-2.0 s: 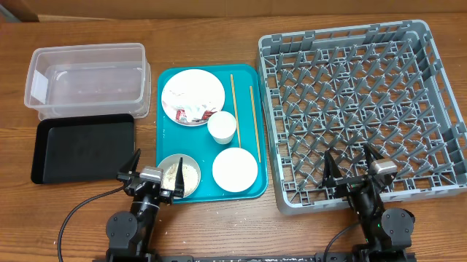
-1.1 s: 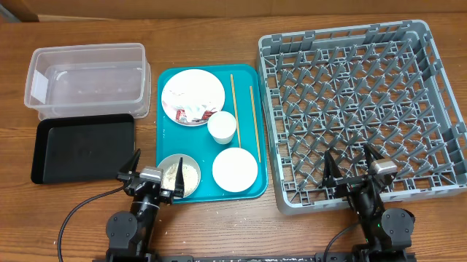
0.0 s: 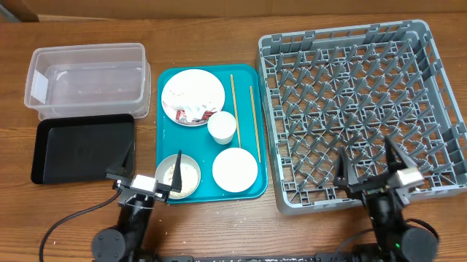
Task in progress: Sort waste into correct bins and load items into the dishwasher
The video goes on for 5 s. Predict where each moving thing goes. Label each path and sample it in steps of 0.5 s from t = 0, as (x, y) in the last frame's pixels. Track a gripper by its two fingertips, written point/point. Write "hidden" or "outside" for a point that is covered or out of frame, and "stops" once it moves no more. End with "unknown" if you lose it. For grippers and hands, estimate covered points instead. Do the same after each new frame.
crumpled white napkin: (190, 101) (190, 101) (190, 101) (191, 99) (192, 94) (164, 91) (128, 88) (105, 86) stops
red snack wrapper: (194, 114) (194, 114) (194, 114) (195, 113) (197, 111) (197, 108) (196, 105) (196, 103) (195, 105) (173, 99) (116, 69)
robot's left gripper: (134, 138)/(179, 150) (145, 67)/(187, 85) (184, 71)/(215, 83) (192, 99)/(209, 114) (198, 94)/(198, 94) (168, 59)/(168, 59) (95, 51)/(100, 49) (144, 53)/(167, 52) (192, 96)/(211, 95) (196, 79)/(196, 79) (74, 55)/(89, 46)
robot's right gripper: (343, 146)/(387, 136) (348, 124)/(394, 116) (314, 117)/(348, 111) (311, 119)/(345, 113) (311, 119)/(345, 113) (311, 120)/(345, 114) stops

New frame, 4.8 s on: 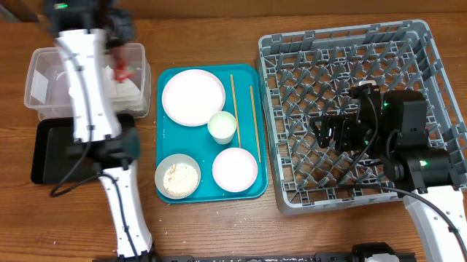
red snack wrapper: (120, 67) (109, 71) (99, 76) (88, 80) stops
white cup: (222, 127) (222, 127) (222, 127) (222, 127) (225, 124) (236, 113) (243, 103) (250, 93) (256, 83) stops
robot's left gripper: (119, 39)/(120, 39) (91, 58)/(110, 46) (173, 38)/(195, 38) (210, 114)/(227, 118) (214, 119)/(216, 119) (222, 117)/(222, 117) (235, 88)/(235, 88) (240, 83)/(240, 82) (248, 84)/(248, 84) (246, 86)/(248, 85) (241, 89)/(243, 87)
robot's right gripper: (311, 123)/(345, 118) (312, 123)/(346, 118) (312, 127)/(346, 123) (311, 124)/(345, 120) (309, 124)/(342, 121) (300, 109)/(329, 106) (282, 90)/(298, 86) (258, 102)/(265, 90) (254, 97)/(261, 82) (255, 93)/(260, 82) (259, 91)/(264, 81)

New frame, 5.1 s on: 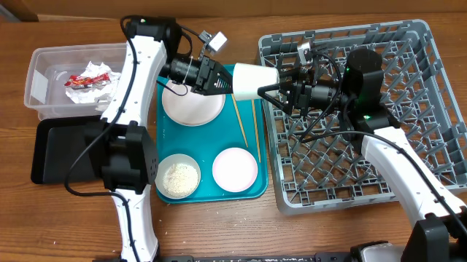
white cup: (255, 82) (258, 85) (280, 102) (314, 151) (306, 183) (304, 191) (298, 187) stops
robot's left gripper: (240, 88)/(242, 87) (239, 88)/(242, 86) (226, 89)/(231, 89) (203, 87)/(211, 87) (202, 88)/(211, 87) (201, 90)/(211, 89) (199, 90)/(209, 89) (189, 89)/(201, 91) (197, 93)/(208, 94) (205, 113)/(211, 114) (193, 142)/(201, 142)
robot's right gripper: (259, 91)/(265, 81) (260, 92)/(265, 83) (283, 106)/(297, 108) (311, 156)/(336, 159) (301, 175)/(328, 178) (297, 176)/(328, 179) (286, 163)/(321, 166) (267, 132)/(305, 135) (252, 114)/(287, 118) (256, 112)/(290, 117) (257, 116)/(292, 121)

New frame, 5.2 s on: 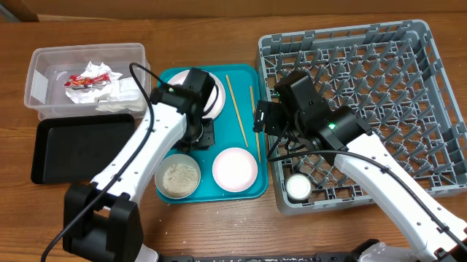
grey bowl: (177, 176) (176, 176) (175, 175) (168, 171) (133, 152) (103, 135) (91, 124) (90, 117) (78, 118) (111, 122) (155, 126)
white rice: (180, 179) (179, 179) (178, 178) (169, 174) (132, 158) (100, 147) (94, 154) (96, 155) stops
robot's left gripper: (193, 148)/(202, 147) (189, 164)/(201, 162) (196, 168)/(197, 168) (197, 166)/(197, 166) (162, 139)/(162, 139) (106, 126)/(106, 125) (90, 118)/(90, 118) (86, 112)/(86, 112) (70, 116)/(70, 116) (70, 117)/(70, 117) (150, 100)/(150, 100)

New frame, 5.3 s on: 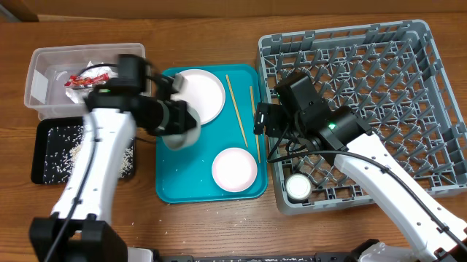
grey bowl: (181, 129) (187, 146) (190, 156) (190, 156) (190, 156) (190, 156) (190, 156) (190, 156) (185, 154) stops
pale pink bowl: (234, 170) (234, 170) (234, 170) (234, 170) (234, 170) (232, 173) (231, 174) (230, 175) (236, 168) (279, 52) (316, 26)
robot's left gripper: (195, 125)/(195, 125) (205, 152)/(207, 152) (199, 141)/(214, 142) (149, 109)/(167, 103) (147, 109)/(170, 102) (146, 110)/(171, 101) (145, 109)/(172, 100) (143, 106)/(173, 96) stops
robot's right gripper: (257, 119)/(293, 122) (257, 119)/(293, 122) (251, 120)/(286, 122) (231, 151)/(253, 139) (237, 162)/(251, 153) (245, 161)/(248, 159) (243, 166)/(254, 159) (242, 169)/(249, 163) (255, 154)/(255, 154) (301, 60)/(301, 60) (326, 38)/(327, 38)

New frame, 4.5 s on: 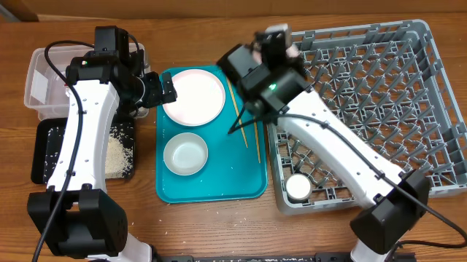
grey bowl: (185, 154) (185, 154) (185, 154) (185, 154) (185, 154) (185, 154) (185, 154) (194, 150) (205, 146) (212, 144) hidden
pale pink bowl: (279, 52) (316, 26) (306, 47) (306, 48) (293, 60) (283, 76) stops
robot's left gripper: (142, 105)/(175, 94) (142, 105)/(175, 94) (142, 105)/(175, 94) (142, 105)/(175, 94) (142, 105)/(175, 94) (142, 105)/(175, 94) (142, 105)/(176, 94) (109, 95)/(140, 75) (88, 99)/(122, 79) stops
robot's right gripper: (301, 60)/(301, 60) (326, 38)/(327, 38) (318, 53)/(318, 53) (319, 52)/(319, 52) (299, 63)/(304, 62) (259, 87)/(288, 78) (212, 107)/(239, 103) (203, 148)/(222, 146) (208, 152)/(208, 152) (296, 112)/(297, 112) (341, 104)/(341, 104)

